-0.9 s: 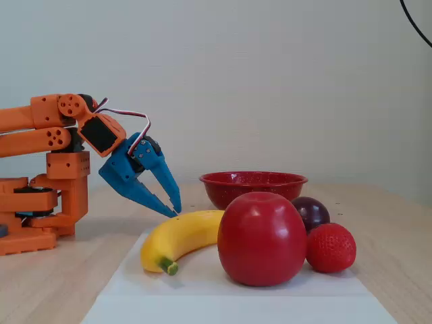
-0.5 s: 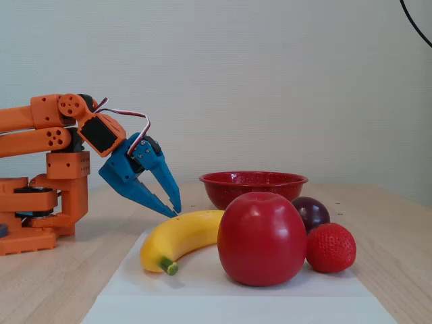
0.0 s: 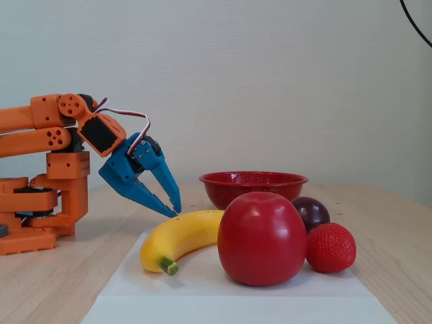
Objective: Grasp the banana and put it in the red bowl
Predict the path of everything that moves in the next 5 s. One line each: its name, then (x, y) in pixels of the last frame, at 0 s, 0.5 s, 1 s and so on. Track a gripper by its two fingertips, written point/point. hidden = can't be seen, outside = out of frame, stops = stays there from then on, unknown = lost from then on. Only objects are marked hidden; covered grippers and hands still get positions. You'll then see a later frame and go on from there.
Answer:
yellow banana: (189, 236) (189, 236) (189, 236) (189, 236) (189, 236) (189, 236) (189, 236) (189, 236) (191, 230) (192, 223) (204, 198)
red apple: (262, 239) (262, 239) (262, 239) (262, 239) (262, 239) (262, 239) (262, 239) (262, 239) (269, 237) (276, 235) (280, 234)
red strawberry: (331, 248) (331, 248) (331, 248) (331, 248) (331, 248) (331, 248) (331, 248) (331, 248) (341, 248) (350, 248) (362, 249)
blue robot gripper: (176, 217)/(180, 212) (171, 194)/(174, 189) (165, 176)/(174, 171) (161, 178)/(195, 170) (156, 180)/(215, 168) (156, 193)/(226, 183) (158, 216)/(229, 208) (161, 238)/(233, 233) (164, 229)/(224, 227) (166, 220)/(214, 220) (177, 198)/(219, 198)

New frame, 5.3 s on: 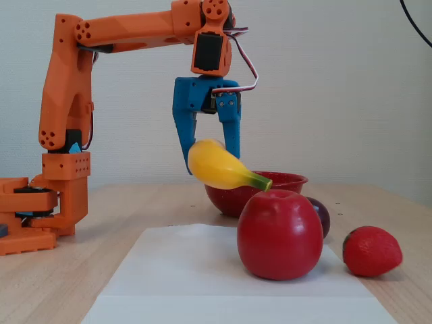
yellow banana: (221, 167) (257, 109) (251, 122) (258, 153) (258, 171) (246, 174) stops
blue robot gripper: (191, 174)/(234, 170) (219, 133)/(254, 116) (213, 142)/(243, 126) (221, 169)/(248, 153) (227, 171)/(250, 159) (225, 140)/(236, 135) (215, 125)/(219, 121) (204, 148)/(207, 143) (200, 187)/(202, 181) (190, 205)/(192, 199) (178, 215)/(181, 210)

